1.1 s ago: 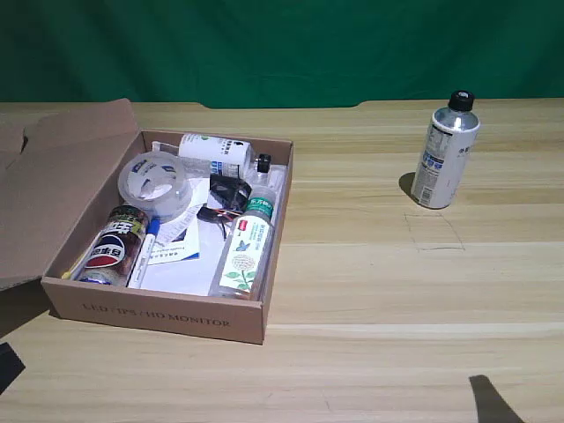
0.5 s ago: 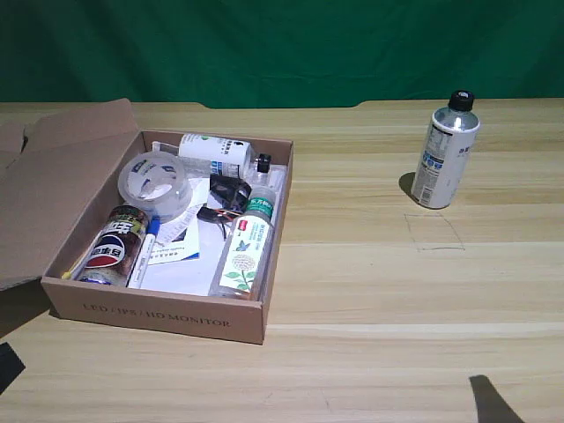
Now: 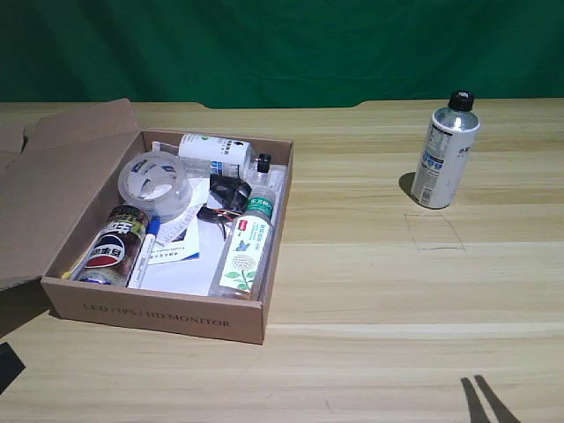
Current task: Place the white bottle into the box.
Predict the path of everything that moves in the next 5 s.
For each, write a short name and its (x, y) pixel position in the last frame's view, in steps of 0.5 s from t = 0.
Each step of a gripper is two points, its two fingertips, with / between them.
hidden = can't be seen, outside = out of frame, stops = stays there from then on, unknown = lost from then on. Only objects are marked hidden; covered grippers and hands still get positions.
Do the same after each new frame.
white bottle with black cap: (445, 153) (445, 153) (445, 153) (445, 153) (445, 153) (445, 153) (447, 152) (456, 148) (452, 144) (332, 132) (217, 127)
gripper: outside (537, 254)/outside (473, 209)/(533, 207) (439, 174)/(489, 178) (427, 170)/(473, 174) (427, 165)/(472, 169) (422, 171)/(465, 174) (427, 177)/(468, 180) (436, 174)/(471, 176) (376, 146)/(413, 140) (182, 173)/(223, 155)

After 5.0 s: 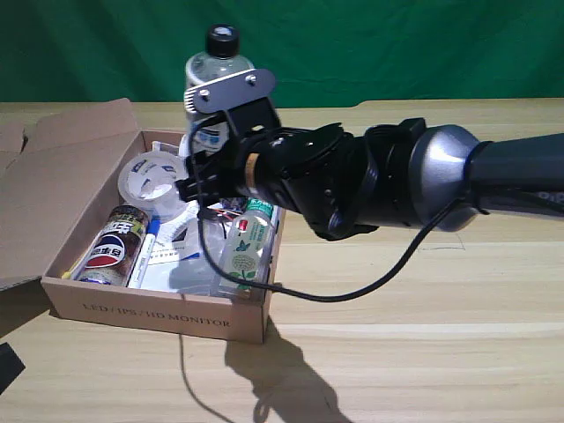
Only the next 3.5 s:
white bottle with black cap: (221, 121) (174, 196) (159, 231) stops
gripper: (197, 169)/(238, 152) (123, 187)/(175, 168) (142, 68)/(194, 51) outside outside outside outside outside

